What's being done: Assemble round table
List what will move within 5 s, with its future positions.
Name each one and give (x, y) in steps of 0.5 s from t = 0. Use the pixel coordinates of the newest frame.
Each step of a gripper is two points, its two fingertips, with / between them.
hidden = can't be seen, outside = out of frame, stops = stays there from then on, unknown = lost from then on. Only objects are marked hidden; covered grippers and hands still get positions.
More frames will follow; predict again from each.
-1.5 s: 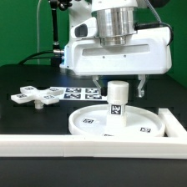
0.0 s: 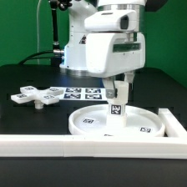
gripper: (113, 98)/(126, 92) (119, 98)/(122, 92) (129, 100)/(117, 94) (130, 102)/(110, 95) (127, 101)/(111, 96) (125, 101)/(114, 96) (119, 100)/(118, 96) (113, 99)/(119, 96) (108, 99)/(125, 96) (108, 98)/(127, 97) (108, 97)/(127, 99)

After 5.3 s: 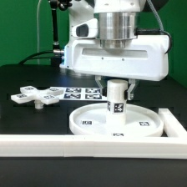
gripper: (108, 97)/(126, 99) (111, 96)/(124, 100) (110, 94)/(130, 99) (109, 81)/(136, 83) (107, 83)/(135, 84) (89, 79)/(119, 77) (80, 84)/(109, 83) (33, 88)/(61, 87) (31, 88)/(60, 88) (15, 86)/(41, 87) (17, 89)/(44, 90)

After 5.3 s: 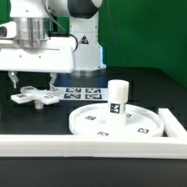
white cross-shaped table base: (38, 96) (38, 96) (38, 96) (38, 96) (38, 96) (37, 96) (42, 93) (67, 84) (91, 74) (100, 64) (111, 63)
gripper: (20, 89)/(46, 91) (23, 91)/(49, 92) (24, 92)/(50, 93) (24, 94)/(51, 94) (24, 96)/(50, 97) (25, 97)/(47, 98) (30, 95)/(48, 96) (66, 83)/(85, 83) (80, 78)/(99, 78) (91, 65)/(112, 64) (100, 63)/(121, 62)

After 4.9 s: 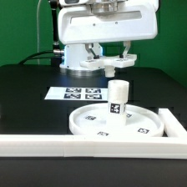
white cross-shaped table base: (109, 63) (119, 62) (124, 64) (120, 68) (119, 72) (118, 75) (118, 75) (118, 75) (118, 76) stops
gripper: (99, 64)/(120, 63) (115, 60)/(138, 59) (113, 64)/(135, 63) (108, 69)/(130, 68) (107, 73)/(129, 72) (106, 76)/(128, 75) (106, 77)/(129, 76) (106, 76)/(129, 76) (108, 77)/(129, 77) (112, 77)/(125, 78) (117, 77)/(120, 79)

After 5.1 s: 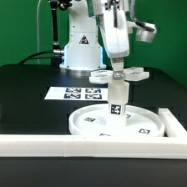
gripper: (117, 77)/(119, 79) (120, 76)/(117, 80) (125, 61)/(128, 66) (123, 62)/(132, 65) (117, 63)/(143, 63) (111, 66)/(145, 63) (109, 66)/(141, 62) (112, 67)/(138, 62) (114, 67)/(129, 63) (118, 70)/(121, 66) (118, 78)/(121, 72)

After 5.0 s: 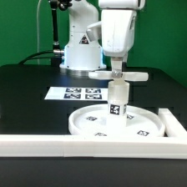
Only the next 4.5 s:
white round tabletop: (117, 123) (117, 123) (117, 122) (114, 122) (110, 121) (107, 121) (105, 121) (105, 121) (107, 122) (110, 123)
white cylindrical table leg: (118, 101) (118, 101) (117, 100) (114, 99) (111, 99) (108, 99) (105, 99) (106, 99) (108, 100) (111, 100)
white cross-shaped table base: (118, 77) (118, 77) (118, 76) (115, 76) (112, 76) (109, 76) (106, 76) (107, 77) (109, 77) (112, 77)
gripper: (118, 78)/(121, 72) (118, 82)/(122, 76) (117, 81)/(120, 76) (112, 81)/(119, 76) (106, 80)/(121, 76) (95, 80)/(117, 77) (96, 79)/(118, 78) (98, 79)/(116, 80) (103, 79)/(116, 80) (109, 79)/(114, 81)

